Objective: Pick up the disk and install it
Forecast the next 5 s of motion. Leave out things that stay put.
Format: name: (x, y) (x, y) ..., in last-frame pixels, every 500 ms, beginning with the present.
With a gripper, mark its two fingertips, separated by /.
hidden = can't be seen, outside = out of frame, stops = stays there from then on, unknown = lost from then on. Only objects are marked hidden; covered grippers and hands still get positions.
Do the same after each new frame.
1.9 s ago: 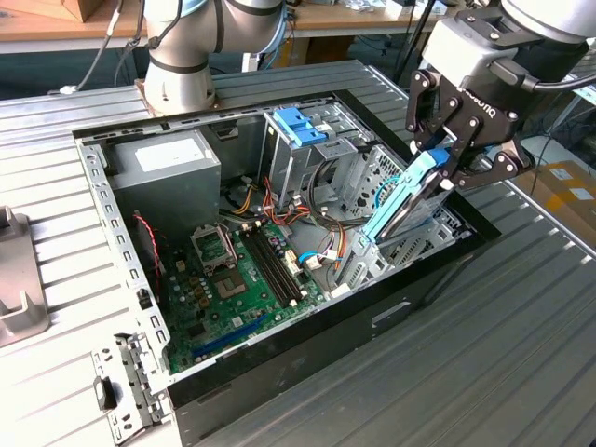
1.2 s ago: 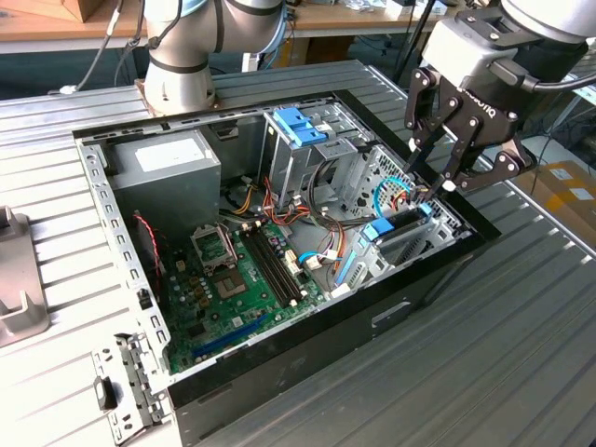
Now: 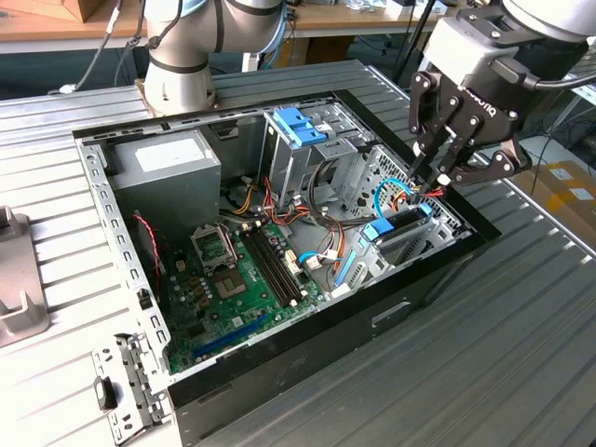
black two-finger gripper: (409, 177)/(421, 193) (412, 185)/(418, 193) (411, 199)/(416, 205) (407, 211)/(412, 217) (399, 217)/(404, 222) (399, 217)/(403, 222) (402, 213)/(406, 219) (408, 206)/(412, 212) (415, 200)/(419, 205) (422, 194)/(427, 200) (429, 190)/(433, 196)

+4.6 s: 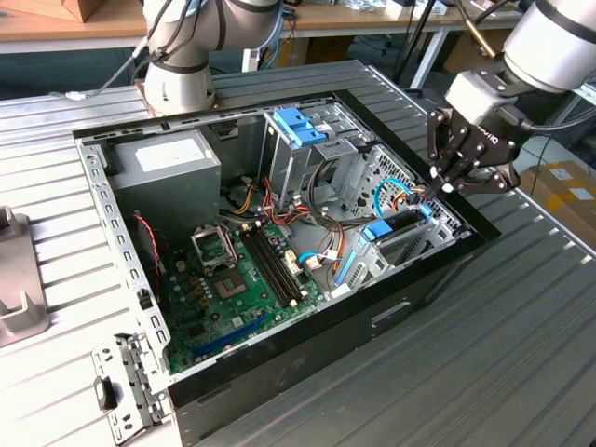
black two-finger gripper: (424, 193)/(428, 198) (430, 190)/(435, 195) (436, 187)/(441, 193) (442, 184)/(447, 190) (443, 183)/(448, 189) (440, 177)/(457, 195) (437, 176)/(460, 199) (435, 179)/(457, 202) (435, 182)/(454, 202) (436, 185)/(451, 201) (436, 188)/(448, 201)

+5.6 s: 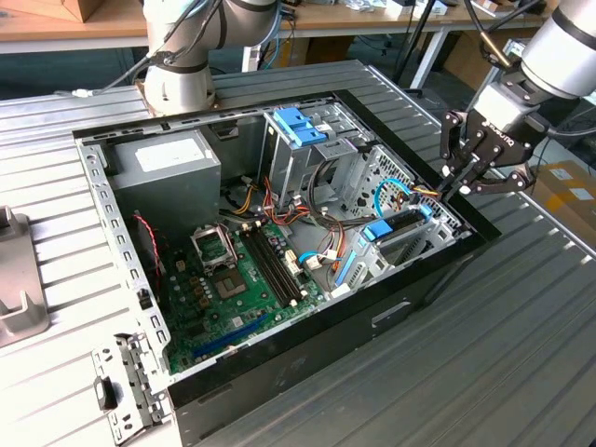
multicoloured power cable with black plug: (418, 195) (418, 195) (417, 195) (416, 196) (411, 196) (406, 197) (402, 197) stops
black two-finger gripper: (437, 192)/(444, 200) (437, 192)/(444, 200) (435, 193)/(442, 201) (432, 195)/(440, 203) (427, 196)/(434, 204) (421, 197)/(429, 206) (417, 198)/(424, 207) (414, 199)/(422, 208) stops

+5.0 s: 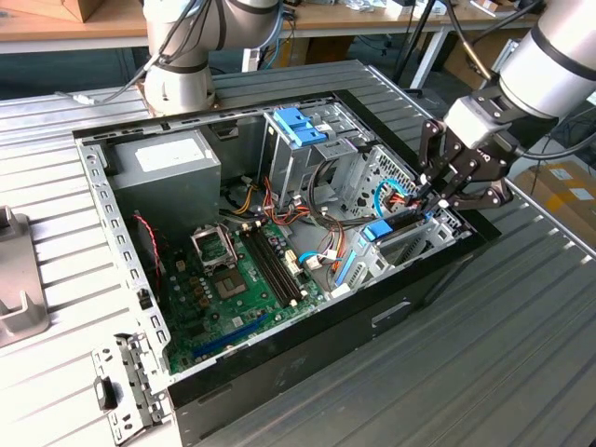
multicoloured power cable with black plug: (399, 200) (398, 202) (398, 202) (398, 202) (399, 202) (401, 203) (403, 204) (405, 205) (408, 206) (416, 208) (418, 208)
black two-finger gripper: (413, 202)/(421, 210) (411, 204)/(418, 212) (411, 204)/(418, 212) (412, 202)/(419, 211) (412, 201)/(420, 211) (409, 202)/(420, 213) (407, 202)/(420, 215) (404, 203)/(420, 218) (405, 204)/(421, 220) (413, 209)/(429, 226) (417, 209)/(433, 226)

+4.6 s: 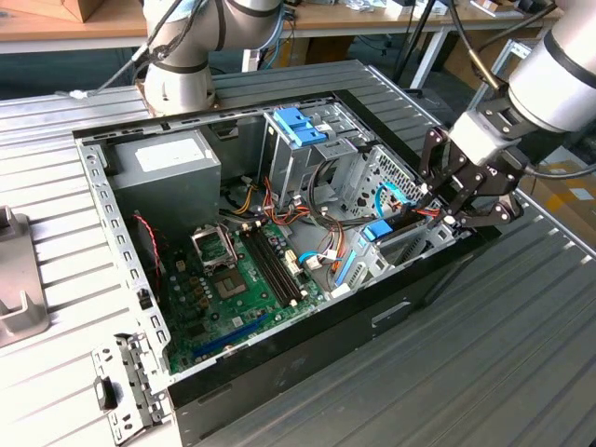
black two-finger gripper: (414, 210)/(430, 227) (417, 208)/(433, 226) (421, 207)/(436, 225) (424, 207)/(440, 225) (426, 207)/(441, 225) (426, 208)/(441, 226) (426, 210)/(441, 226) (428, 212)/(439, 224) stops

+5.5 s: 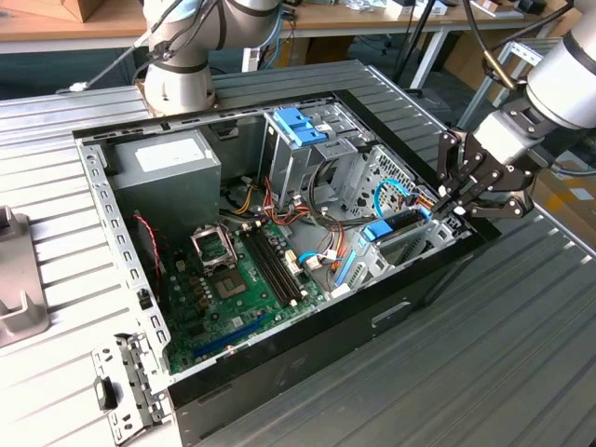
multicoloured power cable with black plug: (421, 200) (417, 202) (413, 203) (408, 202) (403, 202) (401, 201) (398, 200) (396, 200) stops
black two-finger gripper: (432, 210)/(439, 218) (428, 213)/(435, 220) (424, 214)/(430, 221) (419, 213)/(425, 221) (413, 212)/(420, 220) (411, 212)/(417, 219) (408, 211)/(415, 218) (405, 210)/(412, 217) stops

